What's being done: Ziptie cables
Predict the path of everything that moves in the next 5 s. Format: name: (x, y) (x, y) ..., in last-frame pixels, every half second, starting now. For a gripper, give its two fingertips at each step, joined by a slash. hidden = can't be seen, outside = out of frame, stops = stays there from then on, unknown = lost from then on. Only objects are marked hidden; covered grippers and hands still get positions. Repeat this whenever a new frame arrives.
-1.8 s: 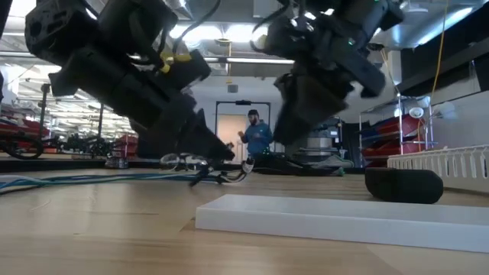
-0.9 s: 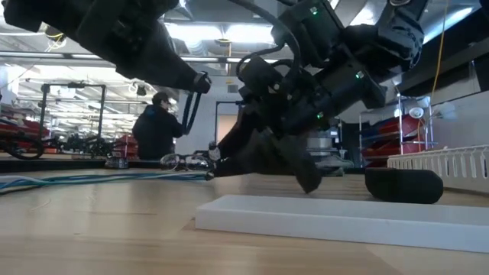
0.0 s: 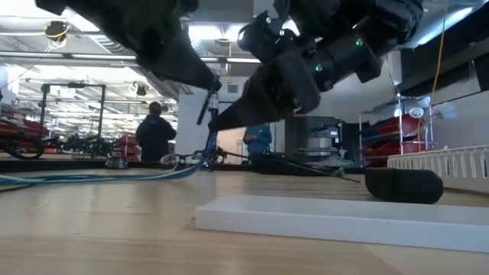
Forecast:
multicolored cable bundle: (130, 176) (130, 176) (130, 176) (130, 176) (130, 176) (133, 175) (133, 176) (133, 176) (137, 172) (154, 157) (177, 135)
black zip tie: (206, 103) (199, 132) (200, 137) (206, 137) (202, 124) (201, 123) (199, 122) (200, 121) (199, 113) (198, 85) (220, 64)
black zip tie: (281, 163) (281, 163) (283, 164) (283, 164) (283, 163) (283, 156) (283, 156) (284, 155) (274, 147) (232, 123) (234, 119)
robot's left gripper: (219, 88)/(219, 88) (219, 135)/(219, 135) (208, 137)/(209, 137) (219, 112)/(217, 109) (225, 105)/(225, 105) (221, 88)/(221, 88) (220, 95)/(220, 95) (220, 95)/(220, 95) (218, 89)/(218, 89) (216, 34)/(216, 34) outside
robot's right gripper: (211, 127)/(211, 127) (207, 120)/(207, 120) (211, 127)/(211, 127) (212, 128)/(212, 128) (213, 129)/(213, 129) (241, 132)/(240, 132) (250, 85)/(252, 103) (234, 67)/(238, 89) (232, 93)/(232, 94) (235, 125)/(235, 125) (239, 136)/(239, 136)

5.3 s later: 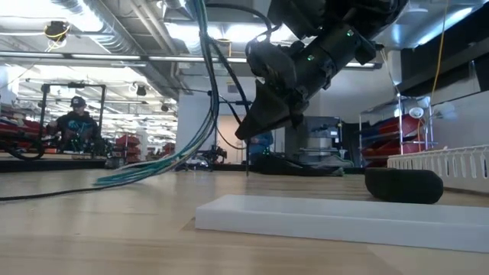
multicolored cable bundle: (193, 130) (203, 122) (202, 138) (196, 164) (194, 173) (195, 174) (194, 177) (180, 178) (182, 177) (188, 174) (178, 176)
black zip tie: (229, 69) (217, 88) (219, 119) (225, 138) (226, 140) (232, 148) (228, 159) (200, 171) (188, 173) (198, 168) (220, 172)
black zip tie: (236, 125) (234, 142) (237, 153) (240, 155) (240, 155) (242, 156) (242, 154) (244, 152) (246, 151) (245, 148) (244, 145)
robot's left gripper: outside outside (187, 31)/(186, 31) (156, 75)/(137, 61) (203, 90)/(201, 82) (229, 149)/(236, 146) (229, 175)/(232, 176) (185, 190)/(185, 190) (158, 201)/(158, 201) (195, 140)/(195, 140) (244, 143)/(245, 149)
robot's right gripper: (238, 137)/(238, 137) (236, 150)/(236, 150) (230, 143)/(230, 143) (232, 145)/(232, 145) (232, 146)/(232, 146) (235, 149)/(235, 149) (235, 149)/(235, 149) (247, 160)/(247, 160) (267, 164)/(267, 164) (262, 157)/(262, 157) (262, 157)/(262, 157)

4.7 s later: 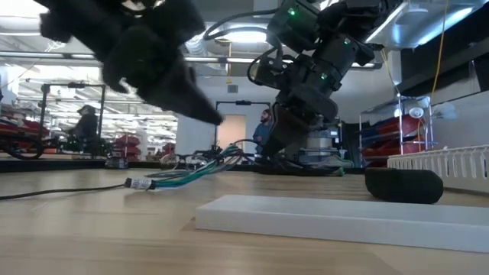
multicolored cable bundle: (188, 173) (171, 177) (154, 181) (142, 183) (147, 183) (153, 183) stops
black zip tie: (205, 167) (229, 175) (254, 183) (274, 189) (278, 185) (282, 180) stops
black zip tie: (244, 146) (243, 145) (241, 144) (239, 143) (234, 145) (229, 146) (224, 144) (220, 140) (218, 136) (219, 136) (221, 150)
robot's left gripper: (221, 124)/(220, 124) (247, 159)/(248, 166) (231, 173)/(231, 173) (215, 179)/(213, 181) (224, 108)/(212, 119) (193, 139)/(187, 148) (213, 153)/(207, 161) (218, 152)/(218, 153) (204, 156)/(204, 156) (206, 153)/(206, 153) (207, 153)/(207, 153)
robot's right gripper: (262, 156)/(262, 156) (263, 158)/(263, 158) (265, 159)/(265, 159) (262, 156)/(262, 156) (251, 153)/(251, 153) (241, 159)/(241, 159) (239, 157)/(239, 157) (240, 158)/(240, 158) (241, 141)/(241, 143) (214, 115)/(219, 120) (207, 136)/(210, 139)

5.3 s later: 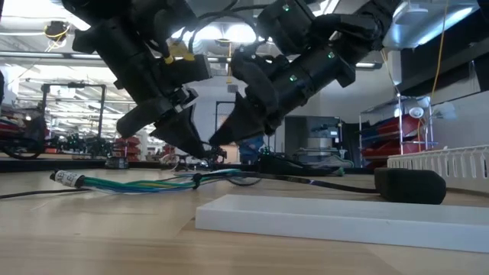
black zip tie: (227, 169) (226, 174) (224, 180) (225, 182) (227, 181) (230, 181) (234, 180) (234, 180) (234, 180) (237, 172) (239, 142)
robot's left gripper: (203, 156)/(203, 156) (198, 141)/(198, 141) (205, 118)/(196, 124) (218, 140)/(209, 150) (232, 175)/(226, 182) (223, 155)/(223, 155) (219, 141)/(219, 141) (226, 157)/(224, 159) (231, 181)/(229, 184) (229, 178)/(229, 178) (235, 141)/(235, 141)
robot's right gripper: (211, 142)/(211, 142) (225, 159)/(225, 159) (227, 160)/(227, 160) (228, 162)/(228, 162) (238, 168)/(238, 168) (248, 126)/(248, 126) (237, 133)/(244, 137) (242, 140)/(249, 142) (246, 144)/(252, 145) (244, 142)/(252, 144) (234, 131)/(241, 136)

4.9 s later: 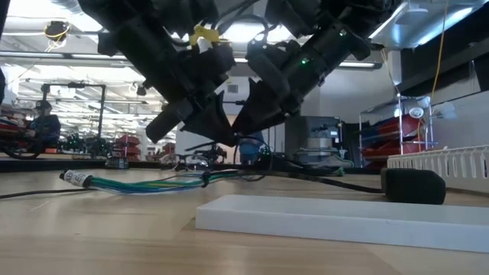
multicolored cable bundle: (159, 184) (163, 184) (167, 184) stops
robot's left gripper: (235, 142)/(235, 142) (237, 138)/(237, 138) (237, 139)/(237, 139) (237, 139)/(237, 139) (236, 139)/(236, 139) (236, 139)/(236, 139) (231, 132)/(231, 134) (214, 94)/(219, 91) (211, 118)/(220, 107) (229, 142)/(238, 131) (235, 134)/(237, 132)
robot's right gripper: (233, 131)/(242, 134) (235, 148)/(240, 151) (234, 146)/(235, 146) stops

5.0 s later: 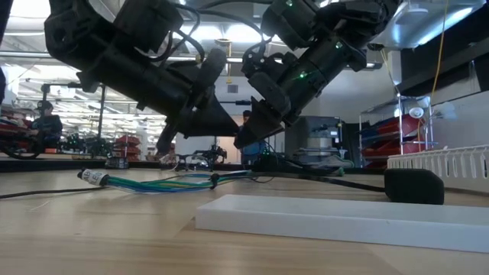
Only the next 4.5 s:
multicolored cable bundle: (169, 183) (180, 183) (192, 183) (190, 183) (186, 184) (181, 185) stops
black zip tie: (296, 177) (302, 180) (307, 183) (307, 182) (305, 181) stops
black zip tie: (244, 140) (252, 151) (260, 161) (251, 165) (239, 167) (227, 170) (224, 170) (221, 156) (221, 138) (220, 141)
robot's left gripper: (235, 134)/(237, 132) (186, 145)/(186, 145) (136, 150)/(136, 150) (184, 112)/(186, 111) (182, 107)/(184, 100) (223, 148)/(224, 154) (245, 167)/(245, 171) (252, 140)/(252, 140) (251, 136)/(251, 136) (219, 134)/(219, 134)
robot's right gripper: (236, 146)/(237, 146) (263, 157)/(263, 157) (282, 168)/(282, 168) (251, 144)/(253, 144) (282, 123)/(281, 124) (280, 152)/(283, 151) (280, 152)/(283, 151) (269, 144)/(276, 148) (271, 156)/(272, 157) (279, 181)/(279, 181)

